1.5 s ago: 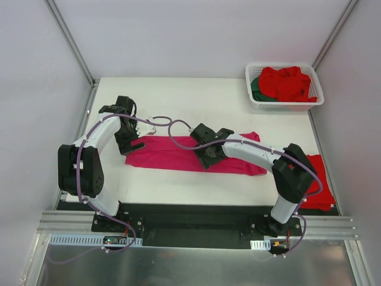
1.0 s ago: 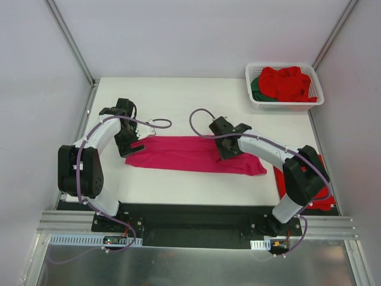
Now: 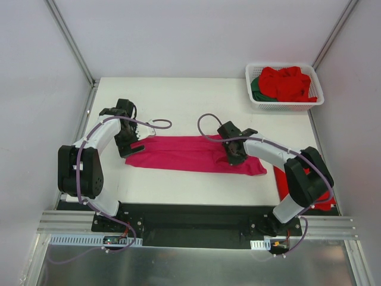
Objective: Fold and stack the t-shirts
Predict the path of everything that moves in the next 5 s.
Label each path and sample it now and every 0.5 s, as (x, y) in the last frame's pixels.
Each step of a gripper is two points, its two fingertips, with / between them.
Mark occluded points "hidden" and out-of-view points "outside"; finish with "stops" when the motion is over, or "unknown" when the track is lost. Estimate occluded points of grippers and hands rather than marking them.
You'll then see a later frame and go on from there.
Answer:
right gripper: (230, 164)/(234, 163) (227, 162)/(231, 161) (224, 161)/(228, 159) (222, 159)/(226, 157) (217, 157)/(221, 155) (212, 159)/(217, 156) (216, 165)/(222, 161) (226, 162)/(232, 158) (223, 166)/(229, 163) (224, 171)/(230, 167) (228, 175)/(234, 172)

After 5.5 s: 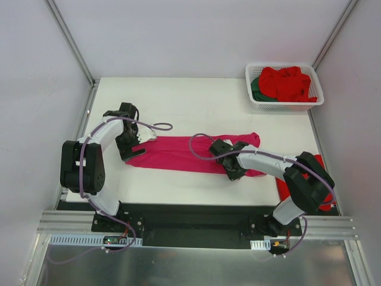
left gripper: (145, 150)/(139, 142) (147, 149)/(140, 141) (153, 145)/(146, 137) (160, 141)/(152, 134) (162, 143)/(154, 136) (161, 144)/(154, 136) (159, 144)/(152, 136) (158, 141)/(152, 134) (161, 135)/(154, 128) (163, 128)/(155, 122) (163, 126)/(155, 119)
right gripper: (232, 180)/(238, 178) (230, 170)/(237, 168) (230, 153)/(239, 152) (230, 150)/(240, 149) (229, 148)/(239, 147) (231, 147)/(242, 146) (234, 146)/(245, 145) (235, 149)/(246, 147) (230, 160)/(239, 157) (225, 171)/(233, 166) (223, 177)/(232, 172)

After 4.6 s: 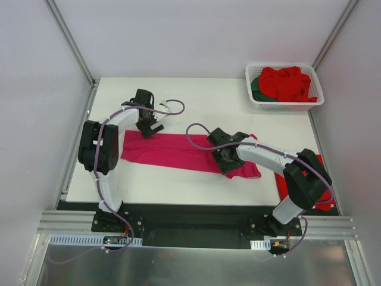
left gripper: (163, 126)/(156, 120) (162, 126)/(155, 119) (162, 125)/(154, 119) (162, 125)/(155, 119) (164, 122)/(157, 116) (164, 122)/(157, 116) (164, 122)/(157, 116) (164, 123)/(157, 116) (162, 126)/(155, 119) (156, 127)/(149, 121) (154, 135)/(146, 128)
right gripper: (223, 175)/(232, 169) (223, 178)/(232, 173) (223, 182)/(232, 176) (224, 185)/(234, 179) (224, 186)/(235, 180) (214, 177)/(224, 171) (213, 178)/(223, 172) (217, 183)/(228, 176) (220, 181)/(228, 175) (209, 165)/(215, 162) (200, 157)/(206, 154)

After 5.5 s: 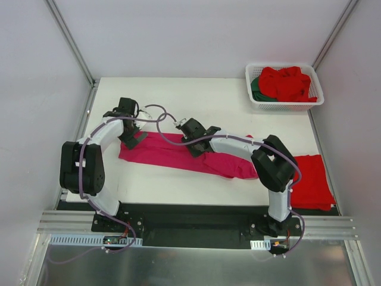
left gripper: (146, 133)/(139, 127) (135, 130)/(127, 126) (135, 131)/(127, 127) (135, 132)/(127, 128) (136, 133)/(127, 128) (136, 133)/(127, 128) (136, 133)/(127, 128) (136, 133)/(127, 128) (134, 133)/(126, 128) (126, 132)/(117, 129) (118, 132)/(109, 129)
right gripper: (195, 157)/(200, 154) (193, 154)/(199, 152) (193, 154)/(198, 152) (193, 154)/(198, 152) (194, 155)/(199, 152) (194, 155)/(199, 152) (194, 156)/(199, 153) (192, 158)/(197, 155) (184, 154)/(189, 151) (176, 152)/(181, 149) (172, 152)/(177, 149)

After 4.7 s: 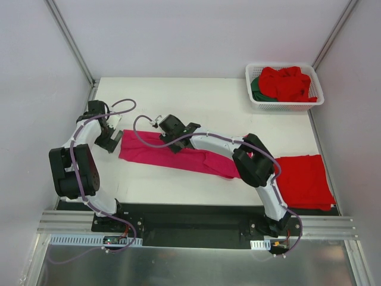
left gripper: (122, 132)/(113, 129) (116, 133)/(107, 130) (115, 134)/(106, 131) (116, 136)/(107, 133) (117, 138)/(108, 135) stops
right gripper: (175, 153)/(180, 150) (170, 151)/(175, 148) (166, 151)/(171, 149) (164, 151)/(169, 149) stops

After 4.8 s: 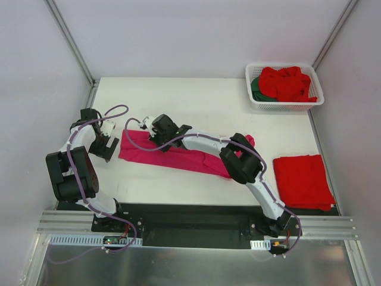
right gripper: (164, 151)/(168, 149) (162, 154)/(166, 152) (161, 157)/(164, 154) (162, 157)/(165, 155) (161, 160)/(164, 157) stops

